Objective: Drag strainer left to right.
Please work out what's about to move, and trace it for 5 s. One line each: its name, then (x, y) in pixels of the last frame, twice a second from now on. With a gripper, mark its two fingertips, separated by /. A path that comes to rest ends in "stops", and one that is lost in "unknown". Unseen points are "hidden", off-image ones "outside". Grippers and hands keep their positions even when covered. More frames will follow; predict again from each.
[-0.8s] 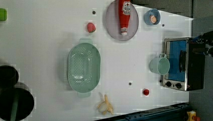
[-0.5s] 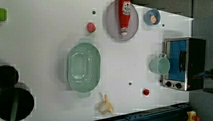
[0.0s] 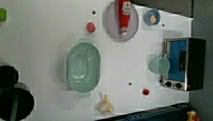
green strainer: (84, 68) (84, 68) (84, 68) (85, 67) (92, 66) (99, 65) (109, 64) (124, 64) (135, 64) (143, 64) (144, 65)
robot gripper: outside outside (94, 69)/(102, 86) (83, 63)/(87, 80) (92, 61)/(95, 77) (102, 58)/(104, 74) (113, 57)/(114, 72) (126, 58)/(126, 72) (136, 58)/(137, 71) (144, 58)/(144, 71) (149, 57)/(153, 70)

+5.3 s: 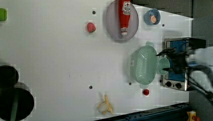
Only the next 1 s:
robot gripper: (156, 55)/(162, 69) (200, 54)/(207, 70) outside

